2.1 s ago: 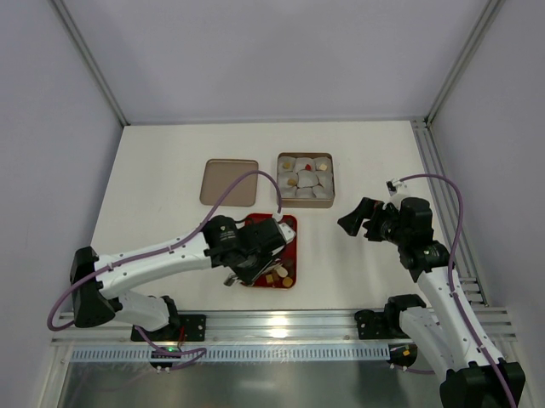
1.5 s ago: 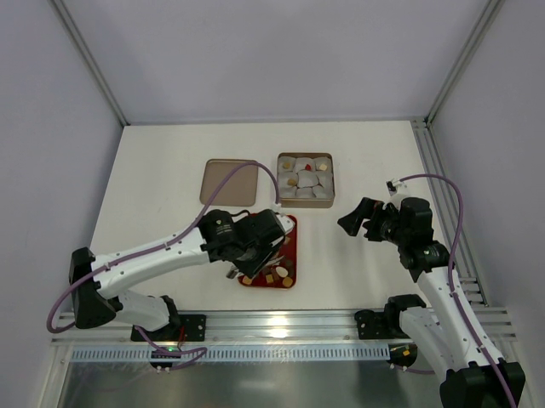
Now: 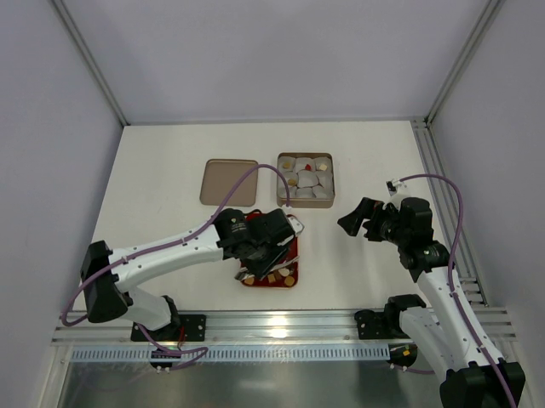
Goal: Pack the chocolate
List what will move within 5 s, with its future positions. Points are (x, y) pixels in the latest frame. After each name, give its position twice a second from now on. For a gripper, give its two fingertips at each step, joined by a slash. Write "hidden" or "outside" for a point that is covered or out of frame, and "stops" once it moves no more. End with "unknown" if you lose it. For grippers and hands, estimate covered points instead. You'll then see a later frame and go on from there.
metal tongs: (267, 266) (269, 265) (270, 264) (267, 260) (266, 247) (271, 225) (286, 190) (296, 183) (296, 181) (297, 178) (281, 194)
brown chocolate: (290, 263) (290, 262) (292, 260) (288, 253) (288, 237) (293, 214) (304, 178) (307, 179) hidden (309, 183) (309, 183)
robot's left gripper: (258, 267)/(265, 274) (259, 266)/(267, 274) (262, 267)/(267, 273) (261, 261)/(266, 266) (258, 254)/(264, 259) (262, 230)/(268, 234) (280, 192)/(286, 195) (288, 190)/(294, 193) (289, 187)/(296, 190) (289, 187)/(298, 191) (271, 187)/(282, 191)

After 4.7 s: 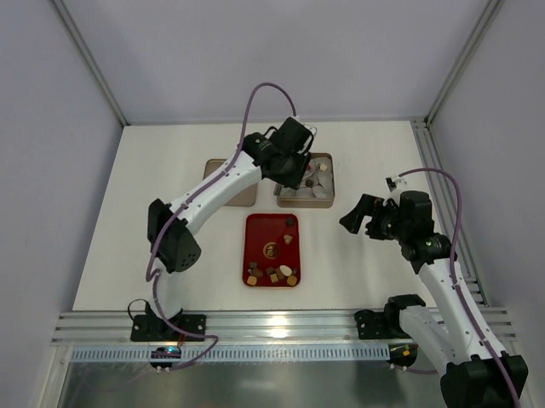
metal tongs: (297, 177) (265, 212) (260, 226) (273, 232) (280, 230) (276, 228) (270, 228) (270, 230) (278, 230) stops
robot's left gripper: (287, 181)/(297, 185) (250, 216)/(260, 220) (248, 233)/(258, 237) (263, 236)/(273, 240) (272, 234)/(280, 238) (272, 233)/(279, 237) (262, 234)/(268, 237) (260, 235)/(268, 239) (270, 235)/(278, 239) stops

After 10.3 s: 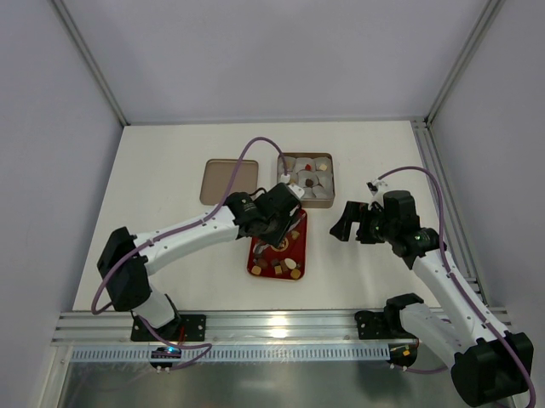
metal tongs: (279, 233) (277, 230) (277, 232) (278, 233) (277, 231) (276, 228) (274, 227) (273, 227) (273, 226) (270, 228) (264, 233)
dark chocolate: (295, 219) (293, 218) (294, 218) (295, 217) (295, 215) (294, 213) (292, 213) (291, 212) (291, 211) (289, 213) (285, 219)
robot's left gripper: (271, 235)/(279, 240) (270, 232)/(278, 237) (270, 233)/(278, 238) (271, 235)/(278, 239) (271, 234)/(277, 238) (269, 234)/(275, 237) (267, 232)/(273, 236) (265, 232)/(271, 236) (267, 229)/(273, 233) (266, 229)/(272, 233) (257, 240)/(263, 244)

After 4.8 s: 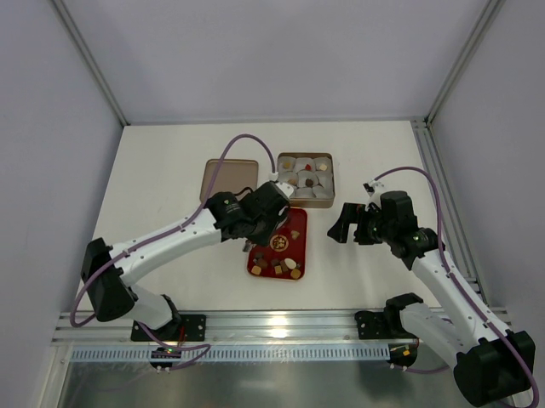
metal tongs: (266, 231) (261, 236) (261, 236) (266, 233) (272, 231) (274, 231) (273, 229) (273, 224) (281, 209) (293, 192) (291, 188)
dark chocolate: (285, 218) (284, 221) (285, 222) (286, 220) (291, 217) (294, 215) (293, 213) (293, 207) (301, 194) (319, 193) (319, 195)
robot's left gripper: (261, 234)/(267, 238) (256, 242)/(262, 246) (256, 242)/(263, 246) (253, 238)/(265, 245) (261, 234)/(272, 241) (264, 235)/(271, 239) (263, 234)/(270, 238) (263, 229)/(270, 233) (273, 213)/(280, 217) (282, 198)/(288, 201) (284, 195)/(290, 197)

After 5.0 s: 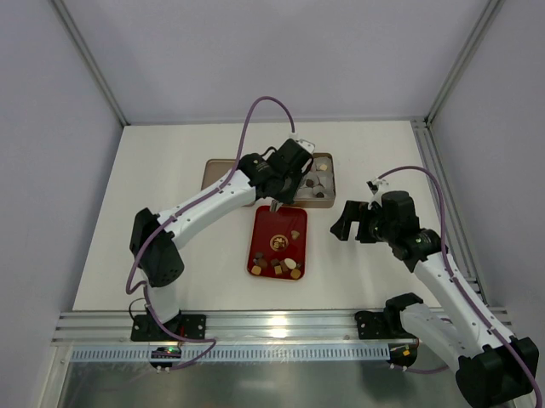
metal tongs: (291, 188) (289, 192) (278, 206) (271, 237) (254, 251) (243, 266) (246, 266) stops
robot's left gripper: (284, 195)/(290, 197) (285, 196)/(292, 199) (271, 207)/(280, 211) (260, 238)/(271, 244) (243, 249)/(254, 257) (234, 262)/(244, 271) (236, 262)/(244, 269) (238, 264)/(246, 271) (240, 264)/(247, 271) stops

